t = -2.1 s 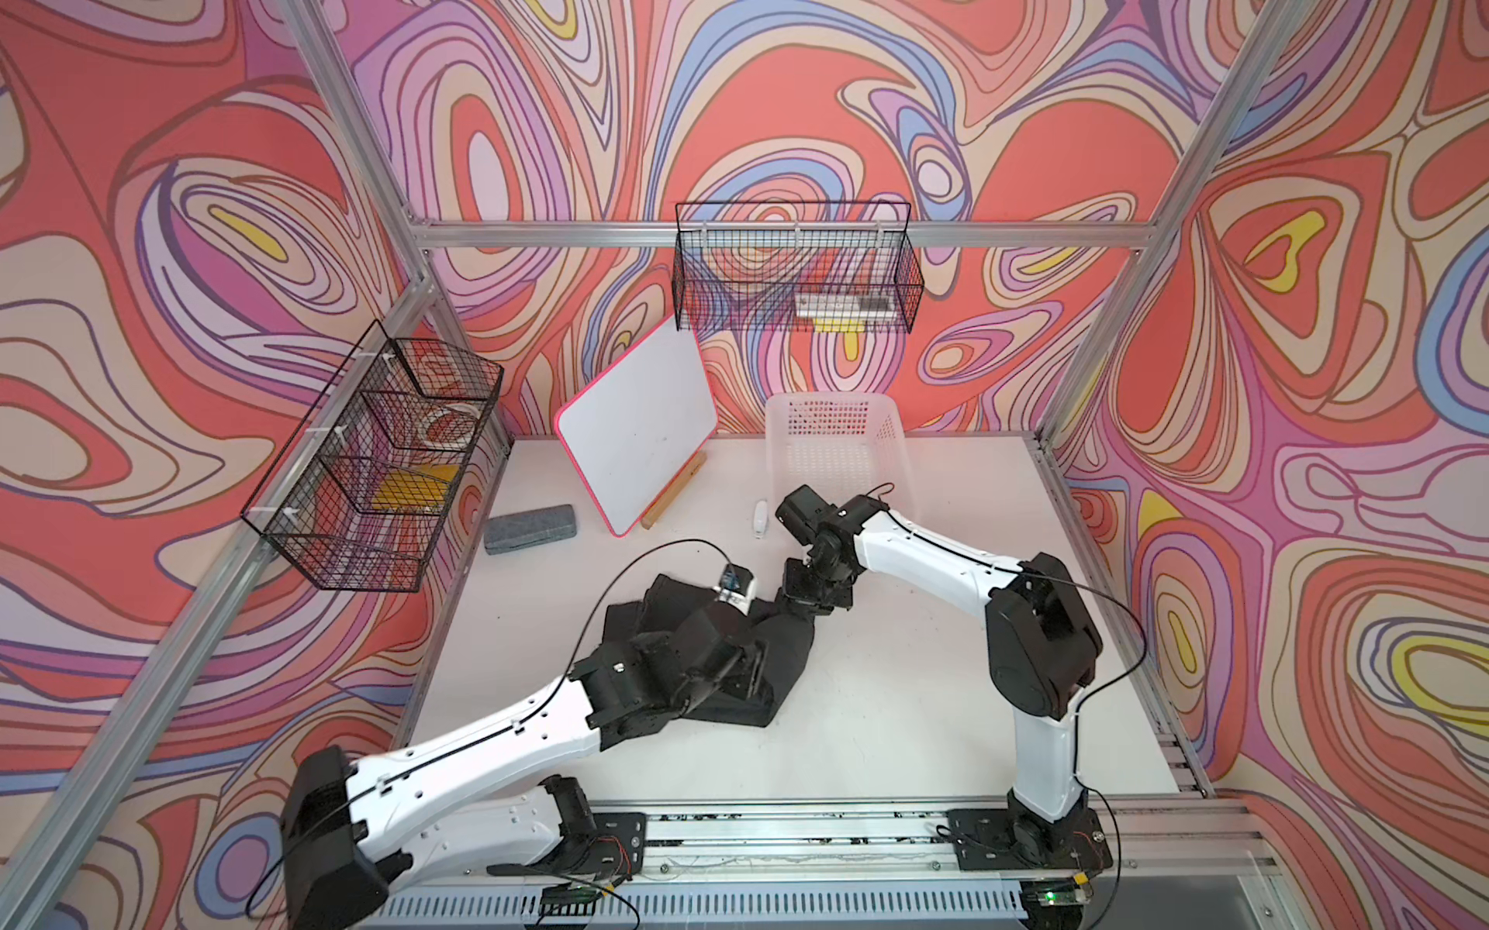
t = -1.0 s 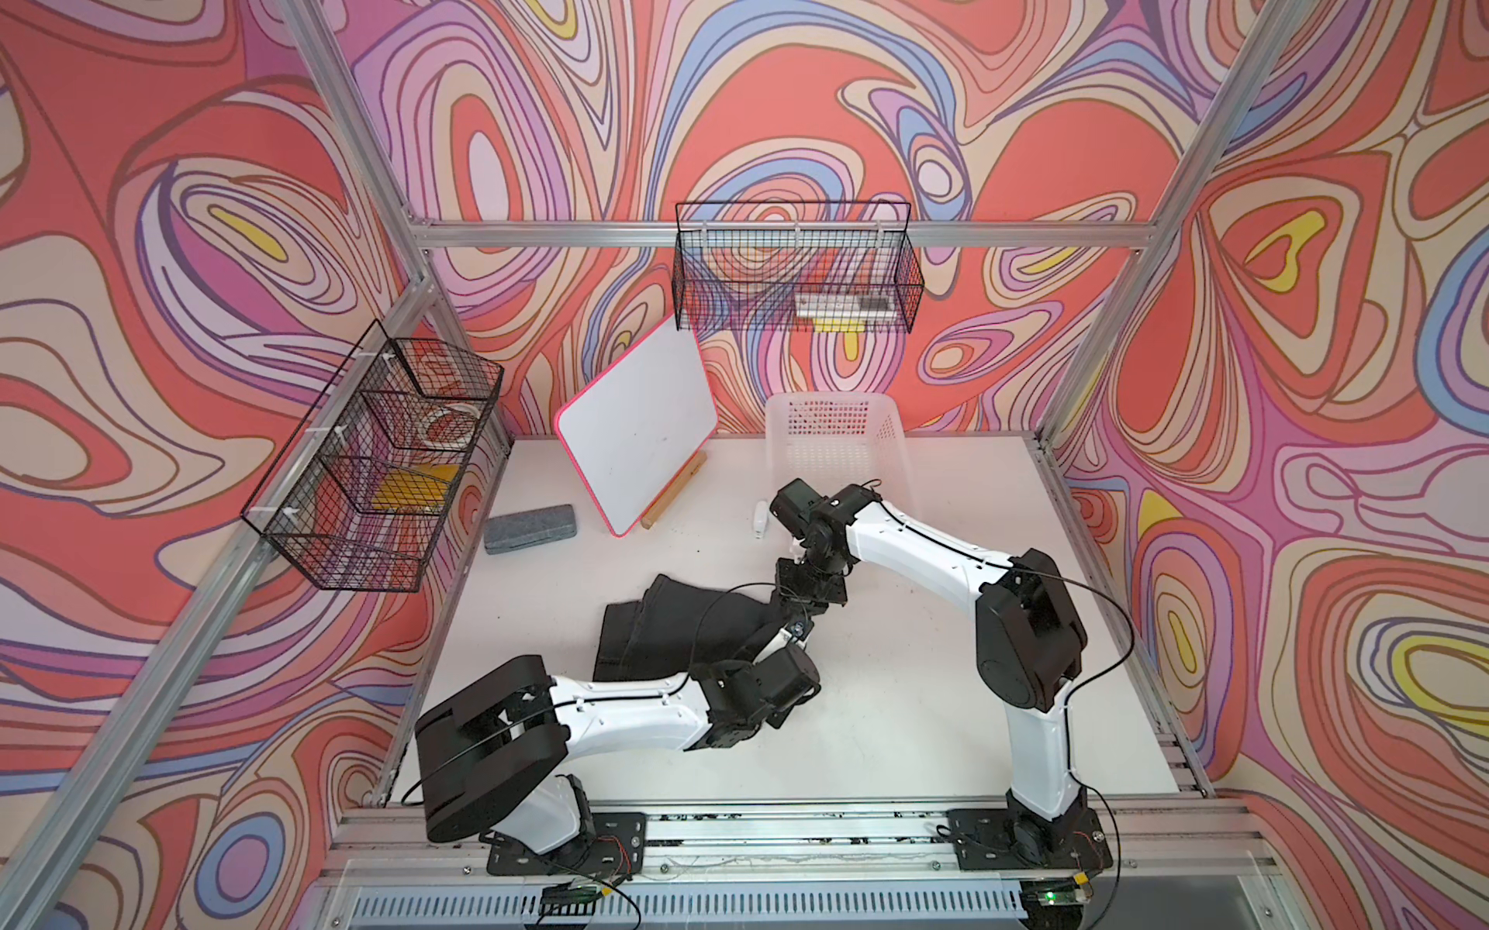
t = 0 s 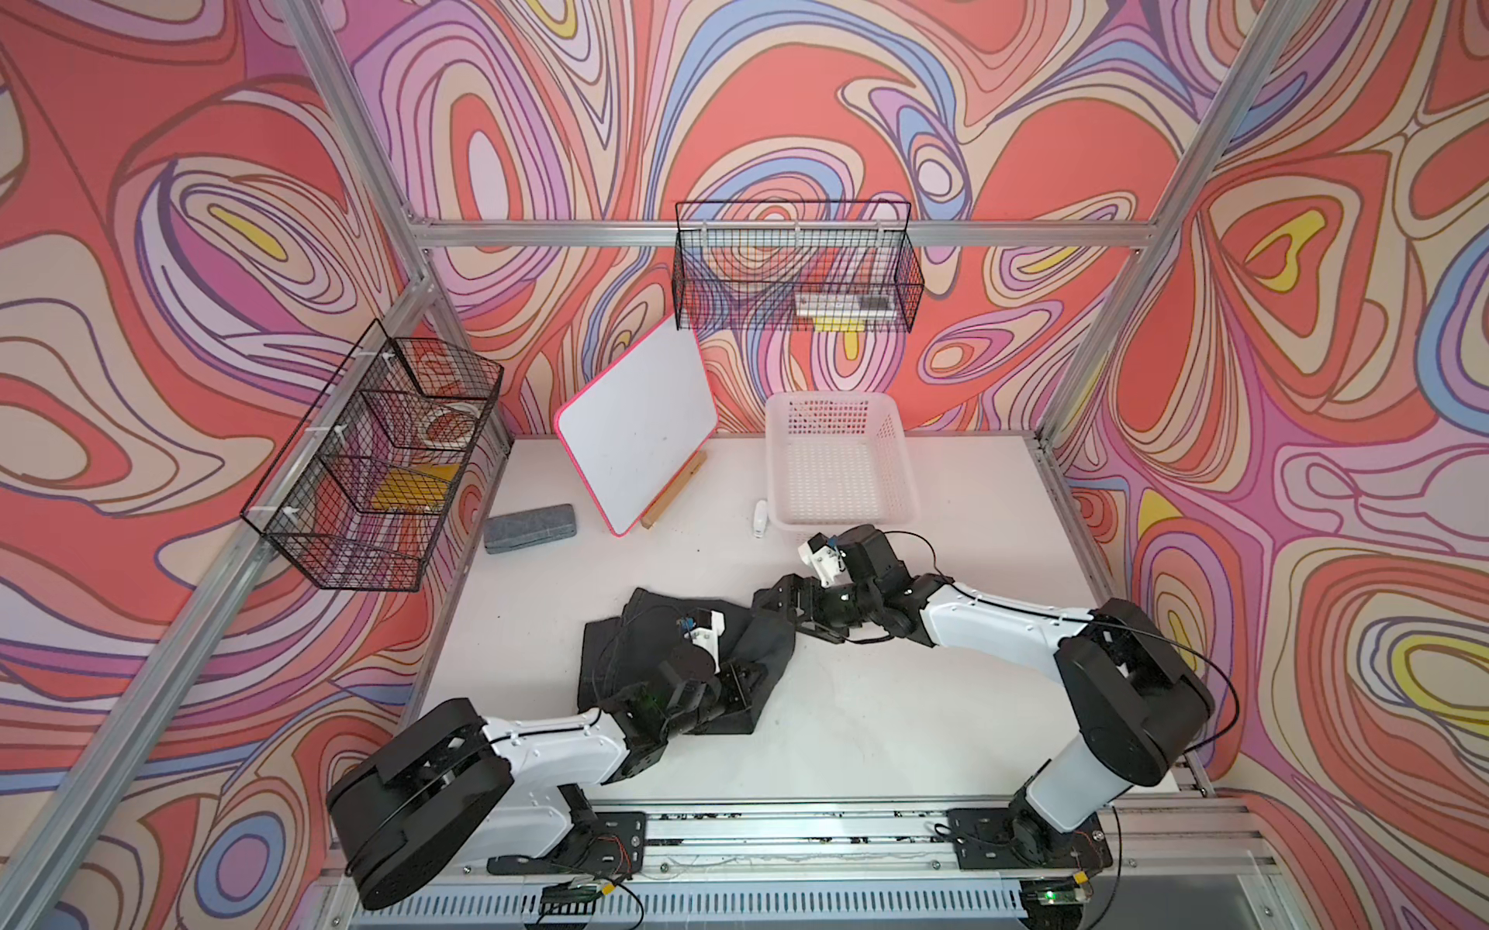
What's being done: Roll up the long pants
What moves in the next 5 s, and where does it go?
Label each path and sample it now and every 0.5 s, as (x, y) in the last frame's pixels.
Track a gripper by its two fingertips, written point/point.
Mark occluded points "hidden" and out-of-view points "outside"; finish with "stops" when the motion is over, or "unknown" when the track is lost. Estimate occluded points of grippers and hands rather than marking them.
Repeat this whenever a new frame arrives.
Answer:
dark grey long pants: (684, 658) (694, 658) (702, 658) (727, 646) (724, 688) (724, 697) (720, 699) (716, 701) (712, 705) (712, 706) (706, 685)
robot's left gripper: (765, 673)/(766, 672) (778, 654)/(779, 654) (788, 648)/(790, 648) (733, 601)/(752, 592) (685, 642)/(705, 626) (677, 618)/(691, 593) (696, 608)/(706, 579) (712, 597)/(715, 586) (708, 619)/(709, 616) (707, 617)/(709, 614) (714, 602)/(715, 599)
robot's right gripper: (756, 610)/(791, 626) (775, 617)/(811, 636) (754, 613)/(772, 626) (766, 591)/(777, 591) (749, 623)/(765, 612) (746, 628)/(767, 608) (727, 624)/(749, 604) (720, 629)/(744, 606) (734, 604)/(776, 582) (755, 669)/(784, 664) (752, 667)/(754, 667)

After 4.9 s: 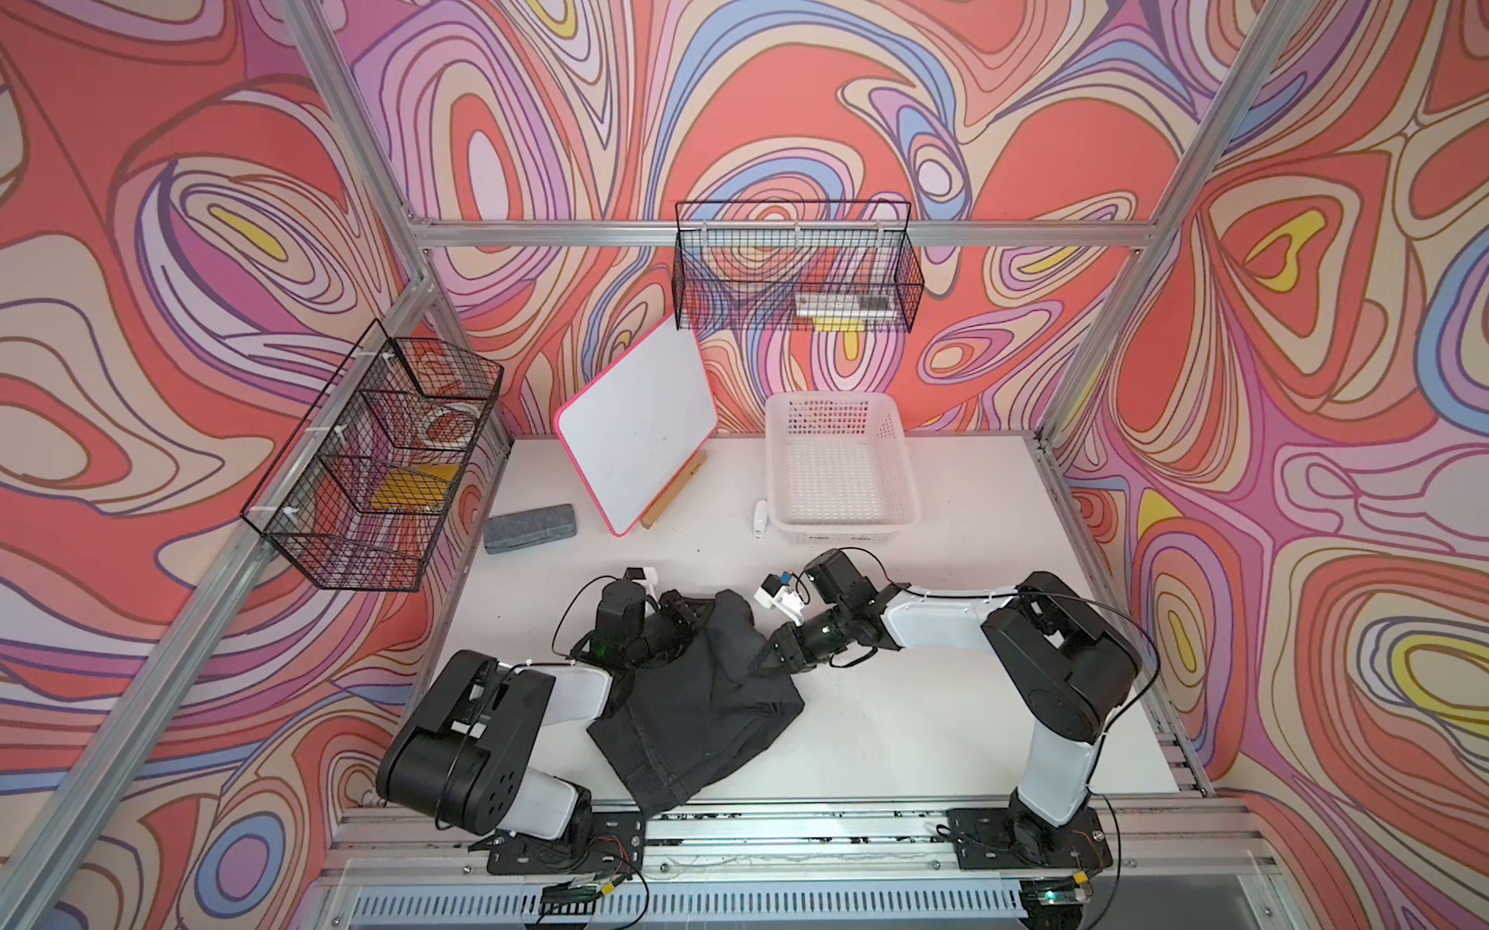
dark grey long pants: (700, 700) (729, 624) (728, 630) (712, 637) (700, 635) (691, 632) (691, 621) (705, 618) (703, 618) (698, 612) (705, 601)
robot's left gripper: (712, 607)/(713, 605) (699, 544)/(713, 531) (682, 600)/(699, 576) (696, 609)/(707, 584) (680, 606)/(689, 579) (690, 582)/(699, 552) (714, 561)/(715, 557) (728, 567)/(729, 563) (732, 569)/(733, 565) (732, 568)/(734, 564) (705, 551)/(732, 532)
robot's right gripper: (752, 672)/(757, 672) (772, 588)/(778, 585) (773, 598)/(778, 592) (750, 611)/(761, 600) (749, 618)/(758, 613) (741, 612)/(749, 606) (741, 608)/(749, 602) (754, 615)/(788, 591) (755, 623)/(780, 620) (738, 615)/(744, 615) (741, 604)/(746, 605)

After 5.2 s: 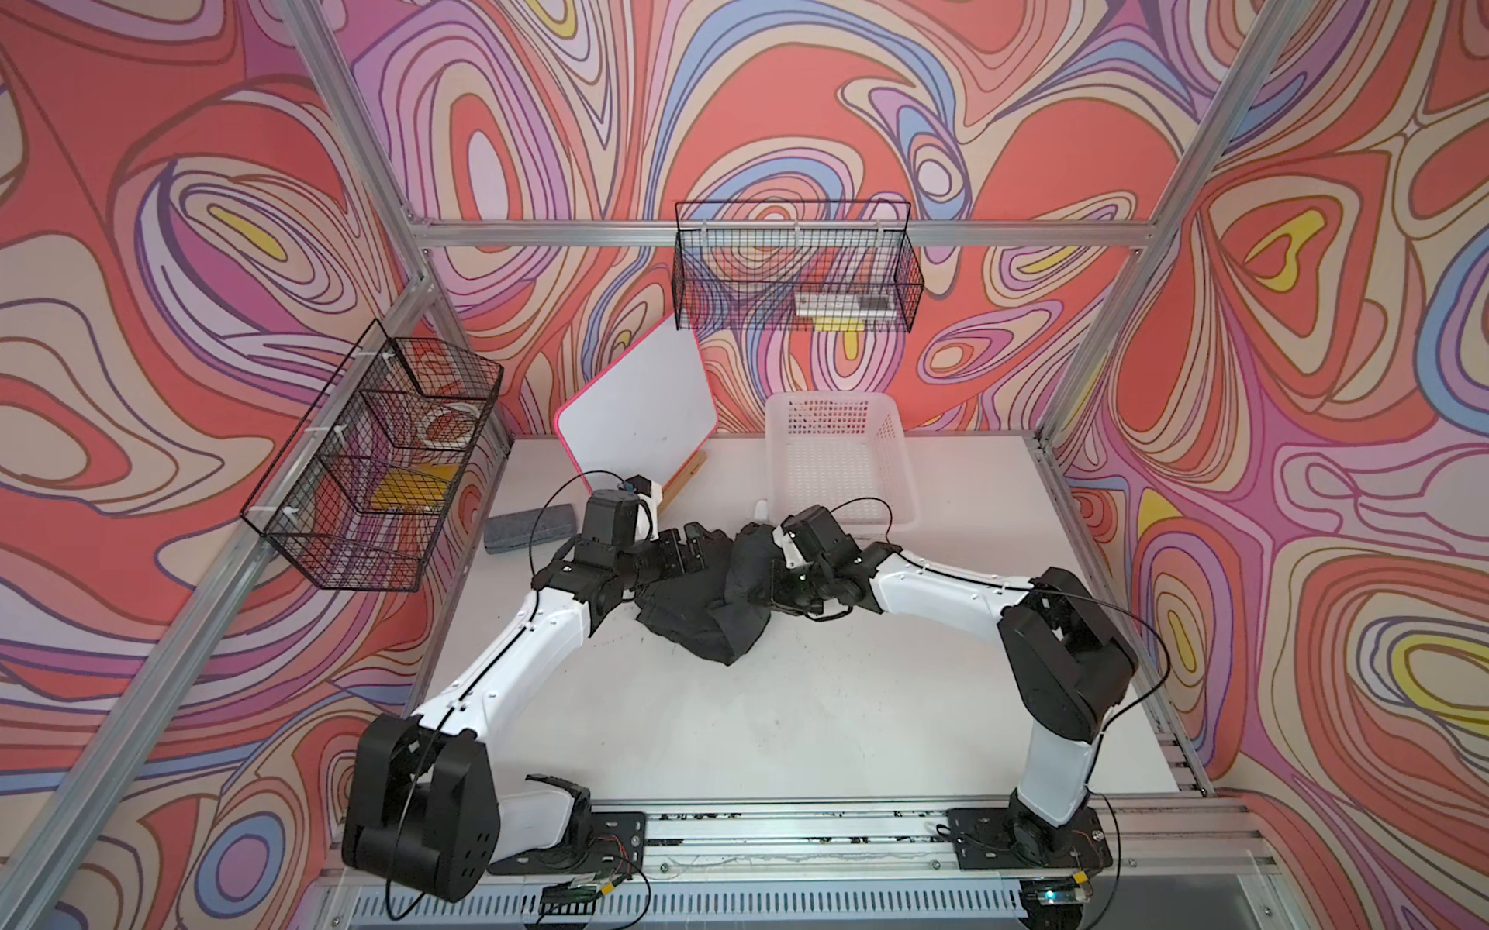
dark grey long pants: (712, 595) (703, 609) (703, 609) (698, 609) (697, 609) (701, 610) (709, 621) (713, 632) (716, 644) (732, 653) (752, 661)
robot's left gripper: (672, 556)/(718, 542) (681, 615)/(734, 649) (700, 616)/(749, 653) (716, 620)/(761, 645) (727, 636)/(730, 636) (716, 640)/(718, 639) (741, 631)/(743, 629) (749, 625)/(751, 623) (736, 633)/(749, 626) (647, 638)/(670, 616) (668, 603)/(687, 576)
robot's right gripper: (753, 599)/(760, 600) (745, 605)/(753, 606) (749, 614)/(758, 615) (747, 607)/(756, 608) (737, 611)/(750, 613) (766, 600)/(805, 611) (755, 586)/(781, 604) (723, 576)/(743, 598) (716, 597)/(726, 599) (738, 608)/(749, 600) (732, 633)/(739, 620)

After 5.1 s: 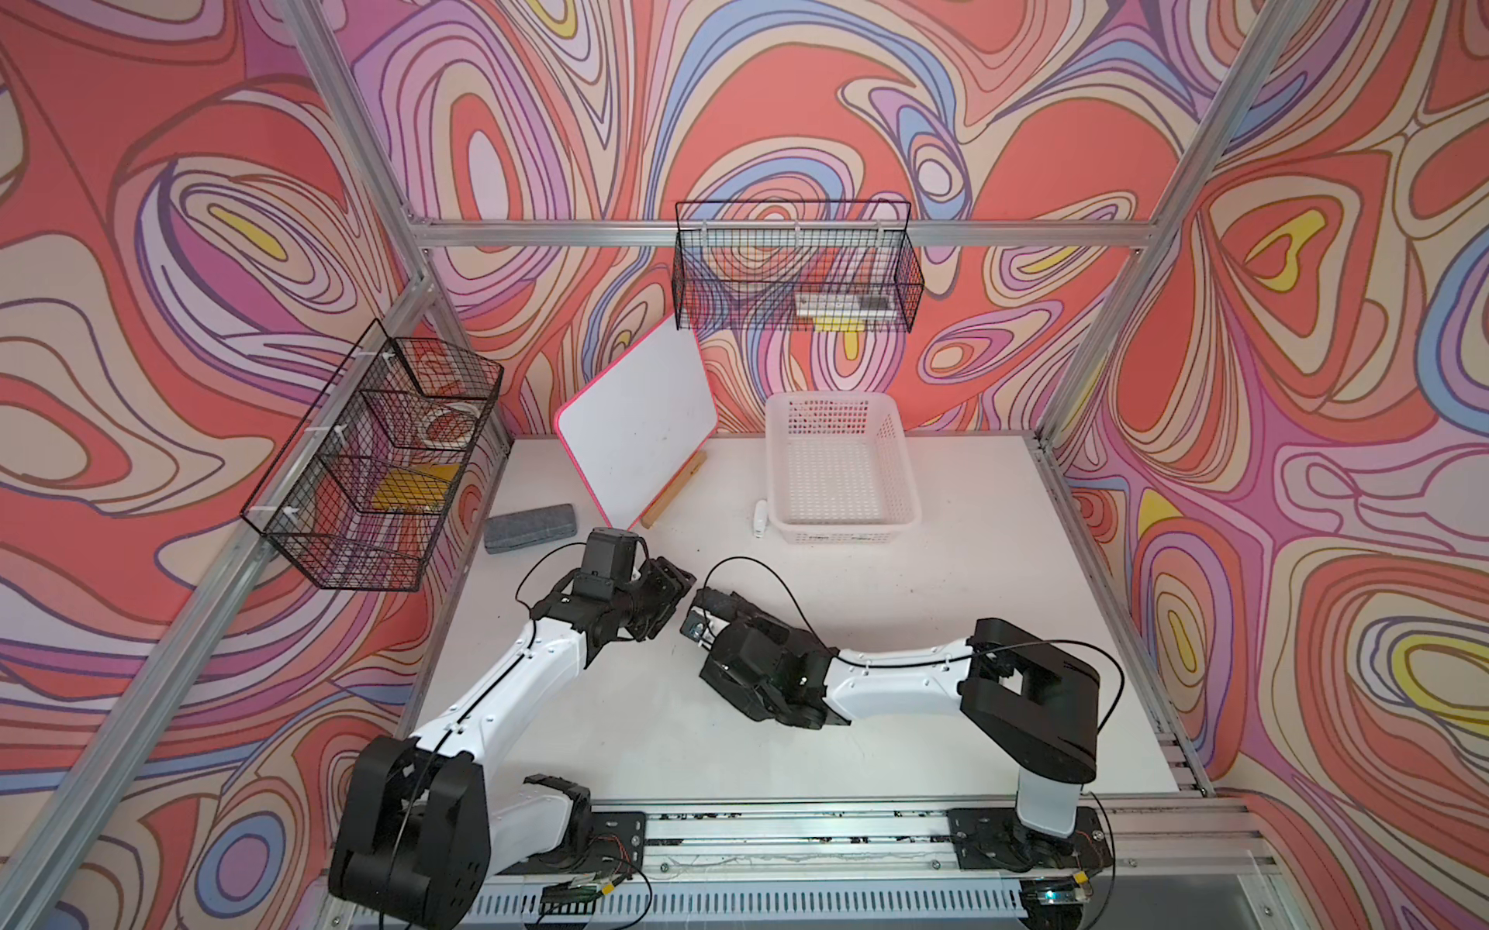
dark grey long pants: (756, 663) (766, 662) (769, 660) (775, 667) (777, 667) (779, 667) (782, 602) (786, 521) (790, 439) (807, 437) (827, 455)
robot's left gripper: (675, 607)/(694, 579) (702, 610)/(718, 590) (726, 598)/(729, 596) (743, 597)/(746, 595) (749, 597)/(752, 597) (751, 597)/(754, 596) (753, 598)/(757, 598) (730, 560)/(752, 558) (656, 511)/(680, 504) (657, 534)/(679, 526) (661, 529)/(681, 522)
robot's right gripper: (732, 631)/(739, 618) (726, 633)/(735, 617) (715, 660)/(742, 616) (736, 650)/(763, 616) (766, 652)/(798, 635) (781, 663)/(811, 650) (760, 678)/(779, 670) (759, 670)/(768, 665) (777, 475)/(788, 471) (786, 455)/(798, 458) (827, 441)/(839, 447)

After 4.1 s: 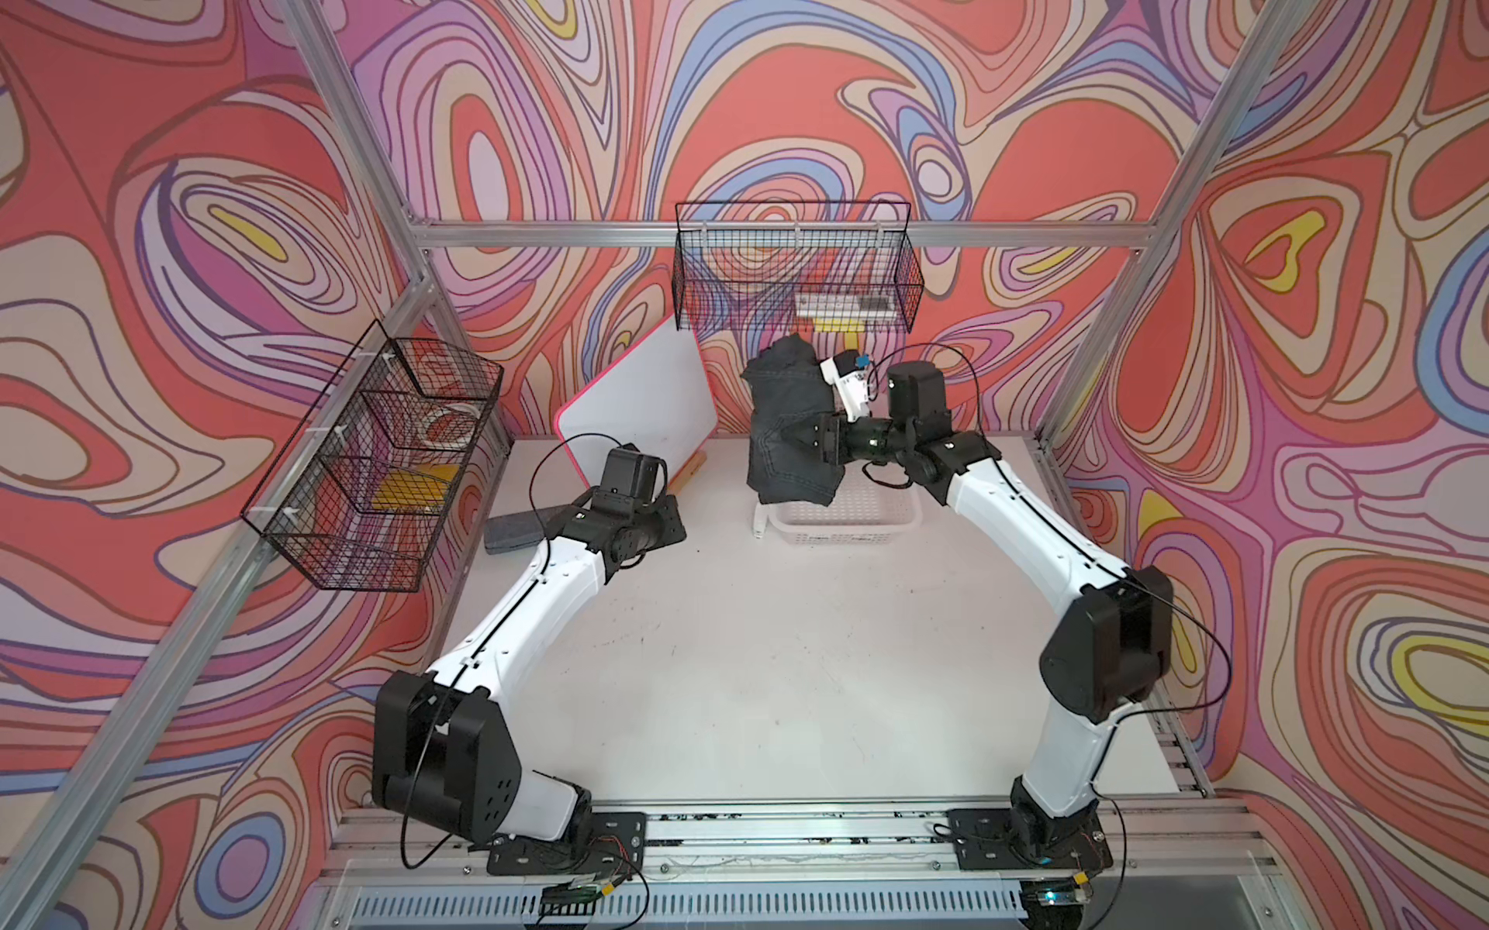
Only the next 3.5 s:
dark grey long pants: (791, 423) (811, 441) (831, 458) (848, 472) stops
robot's left gripper: (656, 525)/(679, 518) (658, 534)/(679, 527) (662, 530)/(682, 523) (663, 530)/(683, 524) (663, 525)/(683, 518) (629, 530)/(689, 539) (593, 590)/(650, 597) (578, 570)/(631, 571)
robot's right gripper: (785, 434)/(797, 432) (790, 446)/(802, 449) (833, 456)/(845, 462) (843, 470)/(884, 482) (873, 446)/(925, 454) (958, 489)/(1021, 498) (951, 575)/(1009, 581) (948, 533)/(1004, 540)

